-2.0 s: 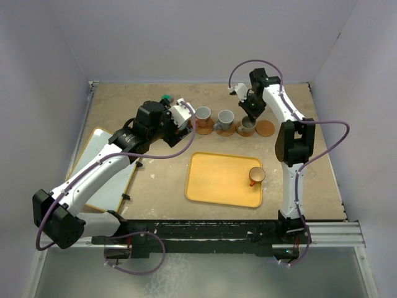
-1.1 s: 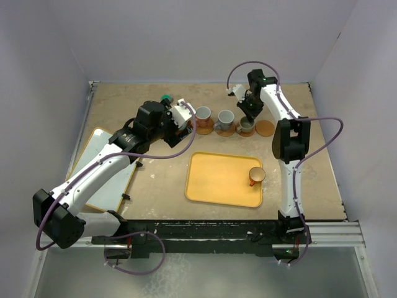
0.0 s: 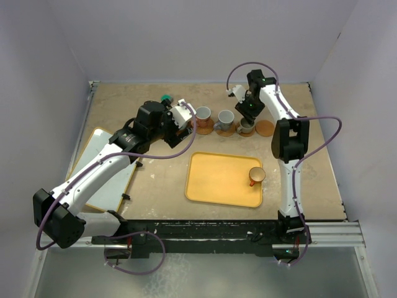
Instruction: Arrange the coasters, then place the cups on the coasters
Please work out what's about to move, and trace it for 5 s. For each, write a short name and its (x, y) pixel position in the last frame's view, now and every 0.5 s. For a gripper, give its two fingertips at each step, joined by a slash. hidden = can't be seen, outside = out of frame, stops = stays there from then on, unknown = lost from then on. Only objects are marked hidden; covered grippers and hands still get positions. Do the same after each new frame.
small orange cup: (257, 176) (257, 176) (257, 176) (257, 176) (257, 176) (256, 176) (254, 174) (254, 162) (258, 145) (264, 129) (266, 123)
robot's left gripper: (169, 115)/(183, 133) (169, 115)/(182, 133) (157, 107)/(174, 123) (153, 108)/(171, 121) (158, 114)/(175, 128) stops
robot's right gripper: (249, 123)/(254, 116) (254, 114)/(265, 100) (261, 143)/(274, 126) (261, 173)/(271, 160) (258, 173)/(263, 166) (255, 172)/(257, 168) (256, 170)/(257, 169) (256, 159)/(256, 158) (264, 135)/(264, 135) (268, 124)/(268, 124) (272, 118)/(272, 118)

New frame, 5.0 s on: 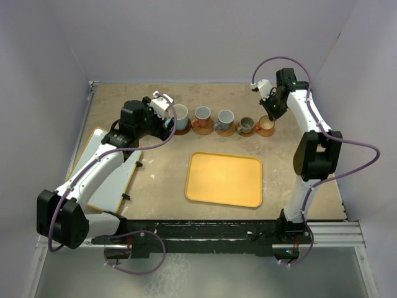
robot's left gripper: (157, 114)/(174, 128) (157, 114)/(174, 128) (157, 114)/(174, 128) (157, 114)/(174, 128) (157, 114)/(174, 128) (157, 114)/(174, 128) (157, 114)/(174, 128) (157, 114)/(174, 128) (157, 115)/(174, 129) (154, 113)/(172, 127) (131, 105)/(153, 115)
robot's right gripper: (271, 119)/(271, 118) (274, 117)/(274, 117) (272, 119)/(272, 118) (271, 121)/(271, 120) (270, 121)/(270, 121) (270, 121)/(270, 121) (271, 121)/(271, 121) (271, 121)/(272, 120) (271, 121)/(273, 119) (267, 122)/(278, 112) (267, 116)/(284, 105)

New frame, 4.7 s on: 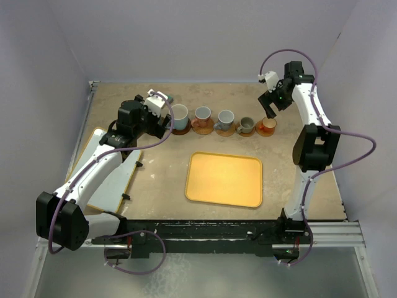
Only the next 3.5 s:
robot's left gripper: (147, 111)/(166, 123) (127, 102)/(149, 112) (109, 107)/(135, 115) (113, 118)/(138, 125) (111, 121)/(137, 128) stops
robot's right gripper: (268, 117)/(283, 105) (265, 126)/(282, 114) (271, 145)/(294, 135) (277, 145)/(302, 137) (281, 145)/(308, 138) (283, 145)/(310, 139) stops

